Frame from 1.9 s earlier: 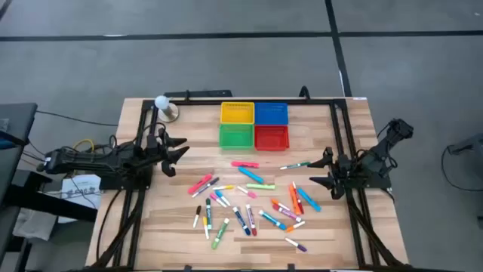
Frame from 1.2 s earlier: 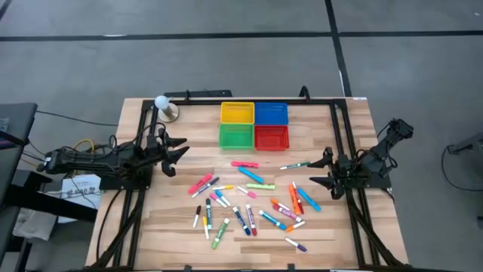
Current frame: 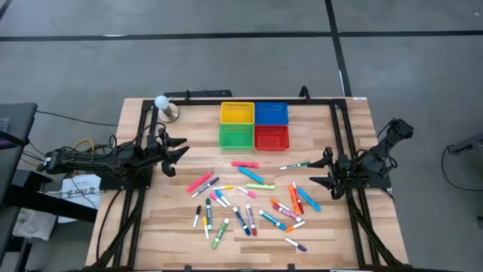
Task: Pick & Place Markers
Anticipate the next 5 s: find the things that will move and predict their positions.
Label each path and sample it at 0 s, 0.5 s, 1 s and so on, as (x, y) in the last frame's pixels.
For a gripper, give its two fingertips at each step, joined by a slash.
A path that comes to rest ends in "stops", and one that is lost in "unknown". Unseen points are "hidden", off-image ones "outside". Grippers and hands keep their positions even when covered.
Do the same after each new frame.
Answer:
robot's right gripper: (309, 179)/(307, 167) (309, 178)/(307, 166) (314, 163)/(312, 153) (317, 152)/(315, 144) (319, 142)/(317, 135) (300, 147)/(301, 138) (278, 157)/(282, 146) (274, 158)/(278, 147) (272, 174)/(276, 163) (274, 184)/(278, 175) (286, 208)/(290, 200)

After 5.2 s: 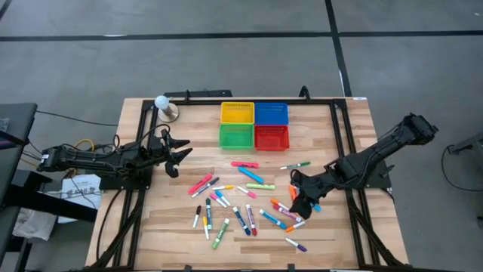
robot's right gripper: (290, 212)/(294, 205) (280, 225)/(283, 218) (273, 223)/(277, 216) (276, 205)/(281, 195) (270, 202)/(275, 193) (270, 204)/(275, 194) stops

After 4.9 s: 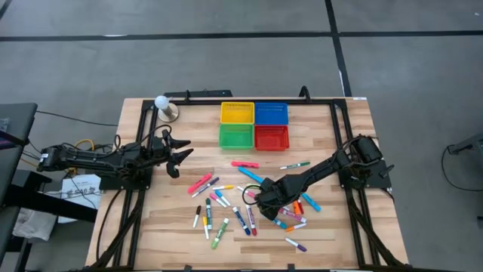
white marker with orange cap: (281, 205) (281, 205) (281, 203) (278, 194) hidden (270, 126) (272, 116) (272, 107) hidden hidden (274, 112)
robot's right gripper: (273, 203)/(279, 194) (273, 200)/(277, 193) (274, 196)/(275, 194) (270, 189)/(271, 187) (270, 160)/(271, 159) (264, 125)/(265, 124) (267, 107)/(268, 105) (267, 98)/(268, 97) (268, 104)/(269, 103) (267, 107)/(269, 106) (268, 108)/(269, 107)

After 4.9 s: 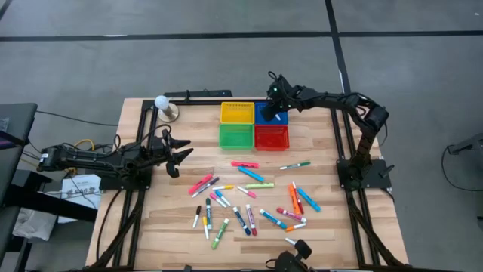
white marker with orange cap: (274, 112) (273, 113) (269, 121) stops
robot's right gripper: (268, 108)/(270, 107) (267, 108)/(268, 107) (265, 110)/(268, 107) (261, 104)/(263, 102) (258, 137)/(259, 134) (270, 173)/(272, 169) (277, 195)/(278, 191) (286, 212)/(287, 208) (294, 222)/(295, 217) stops

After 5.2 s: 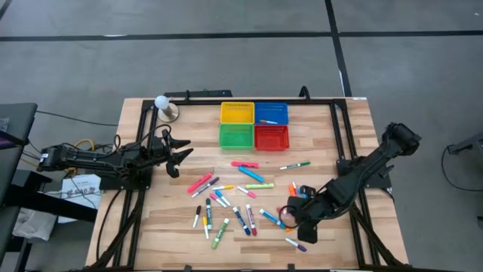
robot's right gripper: (296, 223)/(296, 218) (294, 224)/(295, 219) (295, 230)/(295, 225) (295, 231)/(295, 226) (294, 230)/(294, 225) (295, 230)/(294, 226) (294, 230)/(294, 225) (294, 230)/(294, 225) (294, 230)/(294, 228) (296, 229)/(295, 226) (298, 225)/(297, 222)

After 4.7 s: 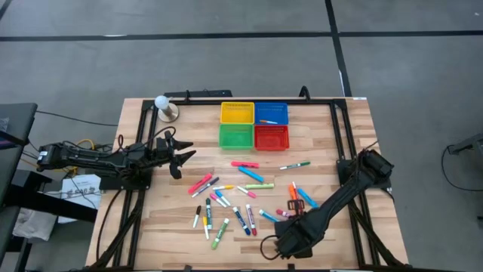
robot's right gripper: (295, 229)/(295, 226) (302, 223)/(301, 220) (302, 224)/(301, 221) (292, 212)/(292, 209) (280, 188)/(280, 185) (275, 156)/(275, 153) (276, 128)/(277, 126) (276, 109)/(277, 107) (278, 98)/(279, 96) (275, 97)/(275, 95) (272, 99)/(273, 96)

